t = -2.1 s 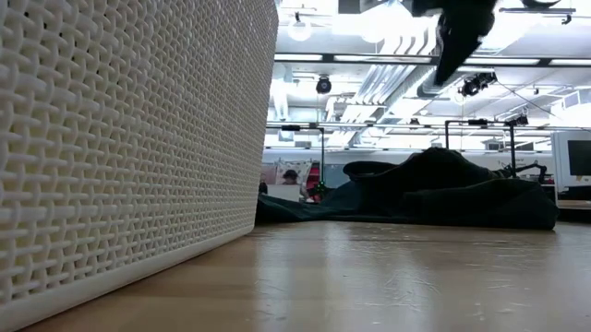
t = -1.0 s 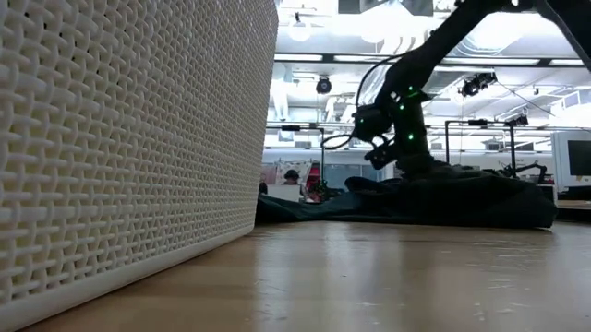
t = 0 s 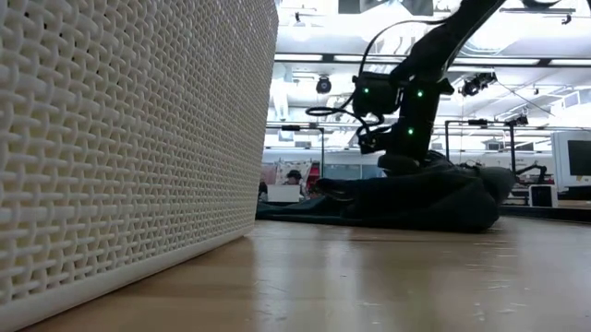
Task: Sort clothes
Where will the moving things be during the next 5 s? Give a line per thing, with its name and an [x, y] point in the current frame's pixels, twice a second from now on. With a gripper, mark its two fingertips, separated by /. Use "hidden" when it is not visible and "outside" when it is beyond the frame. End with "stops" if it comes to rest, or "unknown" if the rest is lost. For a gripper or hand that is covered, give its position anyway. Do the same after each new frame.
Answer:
dark green garment: [392, 196] [366, 136] [318, 78] [295, 38] [310, 32] [343, 45] [362, 45] hidden hidden [294, 4] [306, 7]
black robot gripper: [390, 209]/[394, 212] [361, 73]/[365, 76] outside outside outside outside outside outside outside outside outside

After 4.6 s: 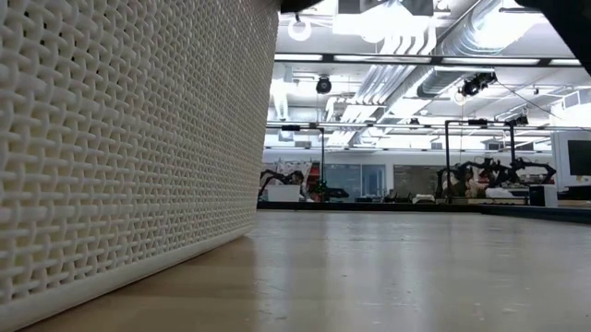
dark green garment: [294, 4] [309, 7] [295, 6] [294, 5] [292, 5] [292, 5] [292, 5] [291, 5] [287, 5] [283, 3] hidden

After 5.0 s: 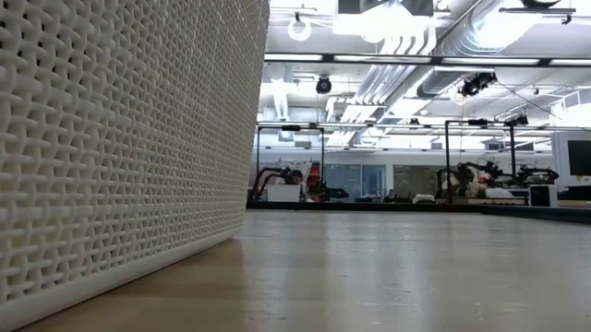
white woven basket: [123, 142] [123, 145] [124, 147] [142, 156] [133, 153] [127, 146] [127, 143] [139, 155] [150, 162] [149, 148] [146, 135]

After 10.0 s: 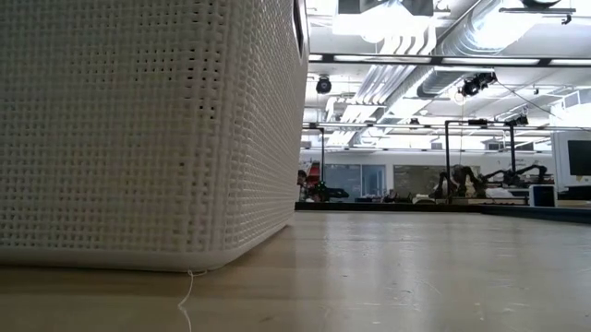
white woven basket: [149, 129] [142, 128] [138, 125] [136, 129] [128, 143] [127, 148] [126, 147] [120, 144] [110, 139] [109, 134] [110, 132]

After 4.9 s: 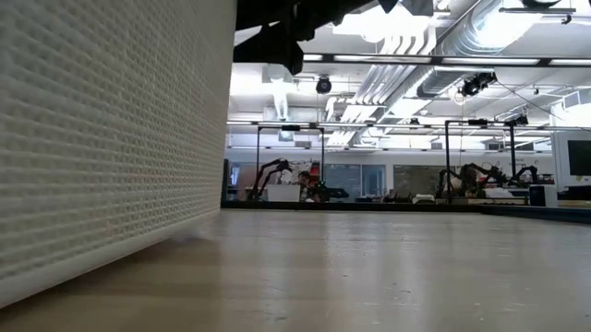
white woven basket: [109, 131] [113, 135] [117, 139] stops
black robot gripper: [220, 57]/[216, 28] [290, 36]/[290, 17] [360, 14]/[364, 5] [412, 6]/[416, 1] outside outside outside outside [452, 16]/[456, 8] [461, 87]/[470, 69] [470, 158]/[483, 129]

